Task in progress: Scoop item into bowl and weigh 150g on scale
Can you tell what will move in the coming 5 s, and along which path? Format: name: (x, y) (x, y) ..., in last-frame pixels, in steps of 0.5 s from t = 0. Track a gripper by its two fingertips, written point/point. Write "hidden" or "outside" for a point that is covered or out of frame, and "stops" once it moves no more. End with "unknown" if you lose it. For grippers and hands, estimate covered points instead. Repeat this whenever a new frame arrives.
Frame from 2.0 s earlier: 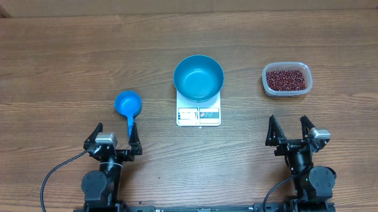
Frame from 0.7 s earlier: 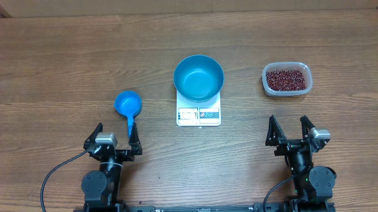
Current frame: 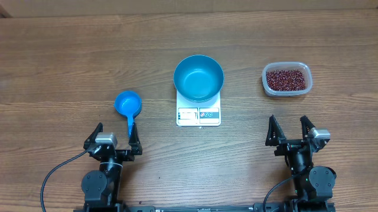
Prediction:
robot's left gripper: (103, 124)/(134, 124) (103, 124)/(134, 124) (103, 124)/(134, 124) (103, 124)/(134, 124) (103, 124)/(134, 124) (103, 124)/(134, 124) (103, 124)/(134, 124) (103, 124)/(134, 124) (101, 124)/(132, 123) (92, 124)/(125, 121) (53, 115)/(96, 107)

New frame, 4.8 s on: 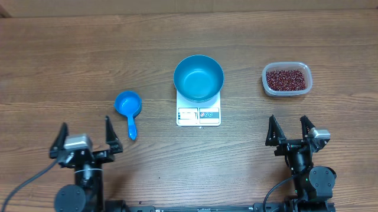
robot's left gripper: (66, 123)/(106, 117) (43, 84)/(88, 77) (52, 51)/(95, 48) (67, 58)/(104, 56) (80, 66)/(112, 64) (89, 75)/(119, 73) (95, 83)/(123, 81) (95, 83)/(123, 81) (95, 83)/(123, 81) (96, 84)/(122, 82) (99, 90)/(127, 88)

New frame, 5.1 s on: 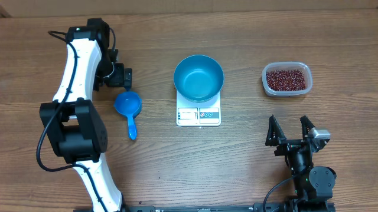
blue measuring scoop: (129, 110) (129, 110) (129, 110) (129, 110) (130, 112) (131, 111) (130, 94) (126, 68) (137, 48) (151, 31) (160, 27)
robot's left gripper: (101, 90)/(129, 89) (107, 102)/(134, 102) (107, 108)/(134, 109) (114, 108)/(126, 108) (120, 108)/(120, 108) (120, 106)/(120, 106) (118, 90)/(118, 90) (112, 63)/(112, 63) (125, 36)/(125, 36) (142, 34)/(142, 33) (145, 35)/(145, 34)

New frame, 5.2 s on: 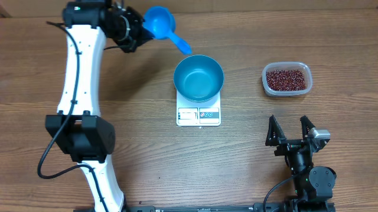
blue measuring scoop: (163, 27) (178, 31) (187, 33) (187, 33) (186, 33) (185, 32) (184, 33) (193, 37) (203, 40) (207, 41) (217, 43)
robot's left gripper: (153, 36)/(154, 36) (176, 42)/(176, 42) (175, 43)/(175, 43) (175, 44)/(175, 44) (175, 44)/(175, 44) (174, 44)/(174, 44) (173, 45)/(173, 45) (185, 48)/(185, 48) (191, 50)/(191, 49) (194, 48)/(194, 48) (206, 50)/(206, 50)
robot's right gripper: (273, 118)/(302, 117) (273, 118)/(302, 117) (276, 117)/(306, 118) (290, 110)/(322, 111) (297, 97)/(326, 102) (264, 53)/(288, 48) (251, 46)/(254, 52) (229, 46)/(232, 54) (229, 47)/(233, 56) (228, 49)/(232, 58) (228, 51)/(231, 57)

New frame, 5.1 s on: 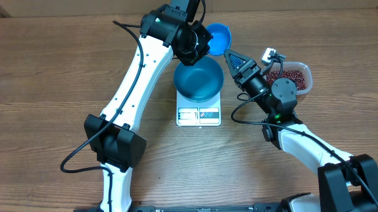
blue measuring scoop: (220, 44) (218, 43) (216, 42) (216, 41) (216, 42) (217, 42) (217, 43) (225, 40) (240, 36) (245, 34) (244, 35)
robot's left gripper: (206, 51)/(206, 50) (206, 49)/(206, 49) (201, 47)/(201, 47) (203, 47)/(203, 47) (203, 47)/(203, 47) (191, 57)/(215, 36) (194, 55)/(217, 34) (182, 47)/(203, 26) (179, 48)/(202, 51) (211, 72)/(222, 89) (217, 73)/(230, 97)
robot's right gripper: (227, 52)/(230, 58) (226, 53)/(230, 58) (226, 54)/(230, 58) (226, 55)/(229, 58) (227, 57)/(227, 57) (227, 57)/(227, 57) (227, 57)/(227, 57) (231, 56)/(231, 56) (253, 49)/(253, 49) stops

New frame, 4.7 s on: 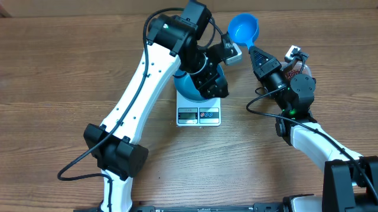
blue measuring scoop: (245, 34) (244, 35) (243, 35) (248, 32) (253, 29) (259, 29) (270, 46) (296, 69) (299, 73) (301, 77) (303, 79)
robot's left gripper: (215, 74)/(227, 96) (217, 73)/(230, 97) (207, 69)/(220, 94) (205, 68)/(219, 94) (205, 68)/(219, 94) (205, 68)/(219, 94) (205, 68)/(219, 94) (205, 68)/(219, 94) (205, 68)/(219, 94) (207, 66)/(222, 91) (213, 78)/(215, 80)
robot's right gripper: (253, 49)/(253, 49) (253, 50)/(253, 50) (252, 50)/(252, 50) (252, 50)/(252, 50) (257, 46)/(257, 46) (267, 46)/(267, 46) (282, 62)/(282, 62) (308, 85)/(308, 85) (308, 91)/(308, 91) (304, 91)/(304, 91) (304, 92)/(304, 92)

